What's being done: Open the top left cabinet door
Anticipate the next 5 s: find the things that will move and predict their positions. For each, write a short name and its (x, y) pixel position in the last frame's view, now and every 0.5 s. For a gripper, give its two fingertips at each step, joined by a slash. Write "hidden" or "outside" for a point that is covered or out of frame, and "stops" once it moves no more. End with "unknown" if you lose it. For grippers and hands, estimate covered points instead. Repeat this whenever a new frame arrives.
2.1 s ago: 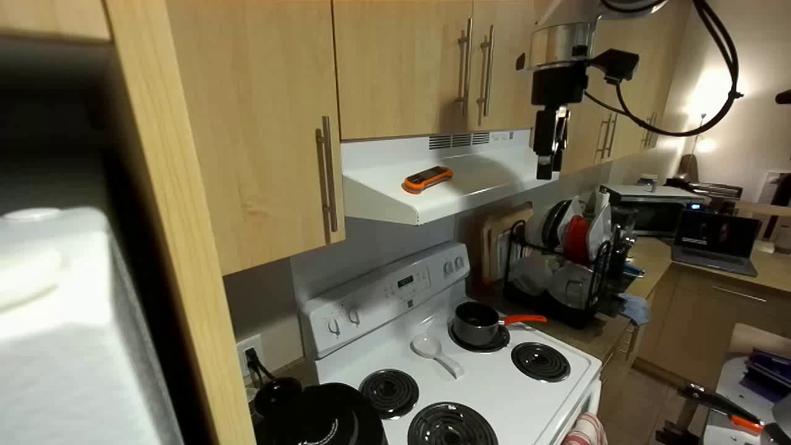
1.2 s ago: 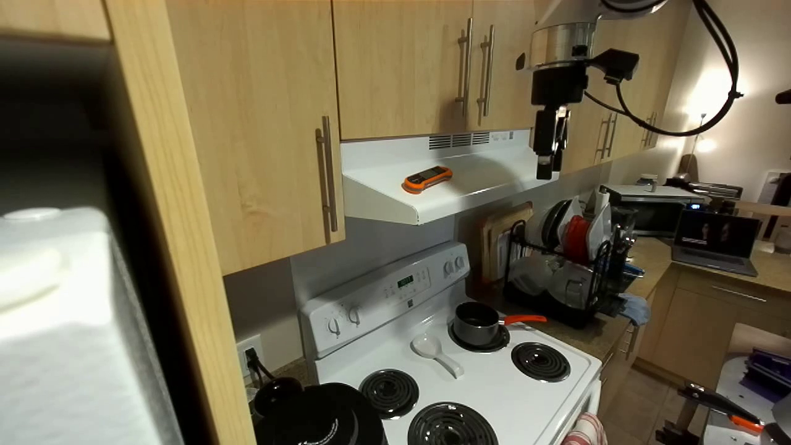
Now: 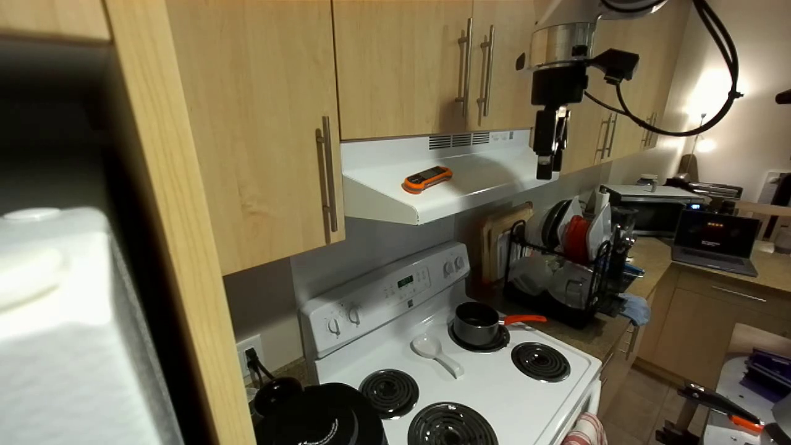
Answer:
gripper: (554, 171)/(543, 179) (554, 171)/(543, 179) (553, 171)/(542, 179) (520, 183)/(510, 193) (461, 199)/(450, 211) (433, 203)/(423, 217) (431, 203)/(423, 217) (431, 203)/(423, 217) (431, 203)/(423, 217) (432, 203)/(423, 217) (425, 201)/(418, 216)

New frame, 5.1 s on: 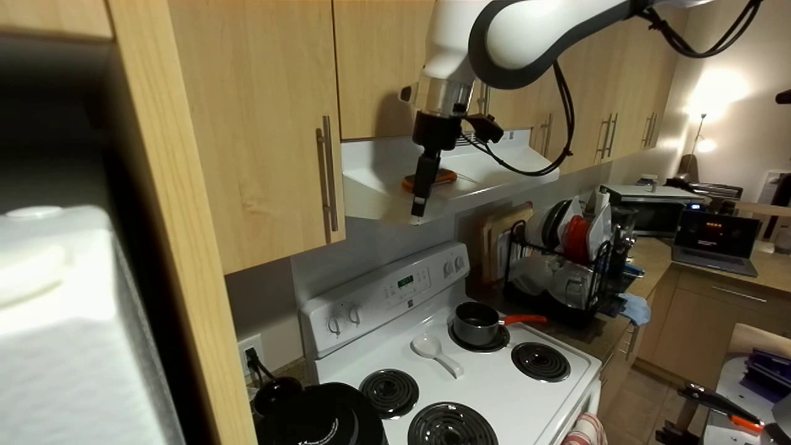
gripper: (424, 199)/(417, 215) (426, 188)/(421, 204) (418, 189)/(414, 208) (403, 174)/(400, 194) (399, 167)/(398, 188) (387, 166)/(389, 188) (371, 177)/(374, 199) stops

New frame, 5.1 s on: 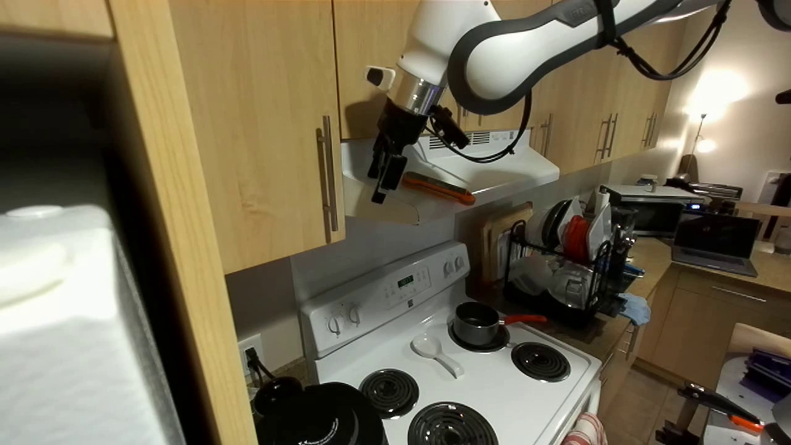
gripper: (373, 178)/(376, 201) (373, 178)/(376, 201) (373, 178)/(376, 201) (364, 177)/(366, 201) (363, 170)/(361, 196) (363, 159)/(351, 190) (365, 165)/(346, 195) (372, 173)/(354, 203) (372, 157)/(357, 186) (363, 150)/(350, 178) (352, 149)/(341, 179)

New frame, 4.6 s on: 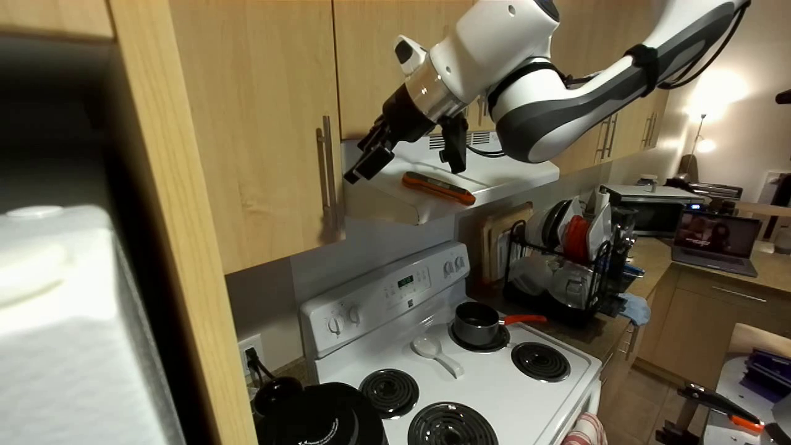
gripper: (361, 150)/(349, 178) (350, 148)/(338, 178) (349, 154)/(329, 177) (346, 154)/(322, 174) (338, 155)/(315, 174) (324, 154)/(301, 170) (316, 157)/(293, 175) (316, 159)/(290, 180) (321, 160)/(292, 185) (324, 159)/(295, 188) (330, 158)/(299, 190)

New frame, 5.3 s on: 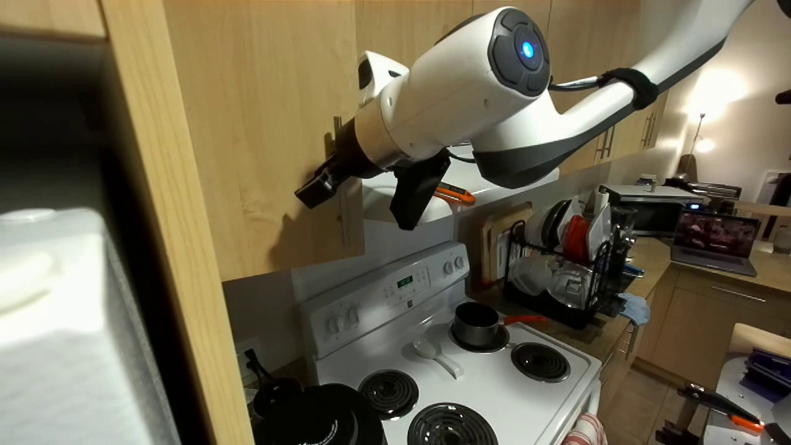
wooden cabinet door with bar handle: (272, 131) (276, 135) (278, 140) (278, 145) (278, 146) (274, 151) (264, 158) (252, 164) (239, 171) (230, 176) (231, 176)
gripper: (333, 159)/(301, 193) (332, 162)/(298, 198) (324, 169)/(285, 208) (316, 172)/(273, 216) (315, 172)/(271, 218) (314, 172)/(266, 227) (287, 143)/(227, 218) (274, 123)/(221, 211) (270, 103)/(214, 202) (271, 98)/(214, 200) (268, 109)/(228, 211)

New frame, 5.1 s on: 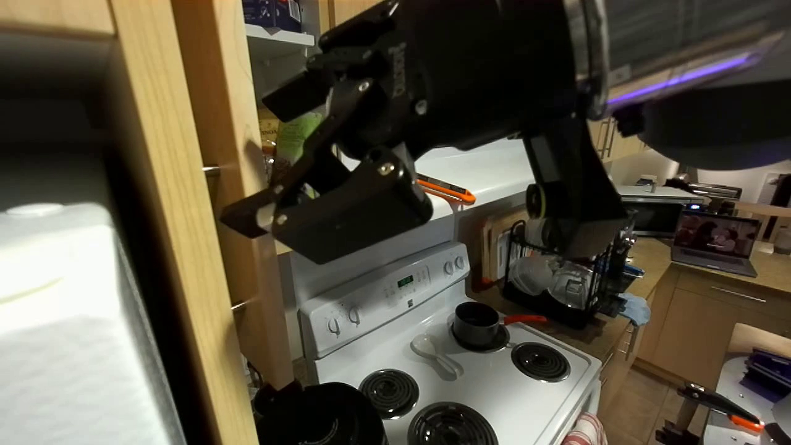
gripper: (273, 111)/(235, 213) (330, 136)/(308, 224) (394, 168)/(379, 233) (451, 178)/(436, 226) (487, 182)/(468, 217) (510, 173)/(486, 197) (520, 175)/(496, 188) (521, 188)/(497, 193) (539, 186)/(515, 188) (563, 164)/(539, 163) (576, 144)/(553, 142)

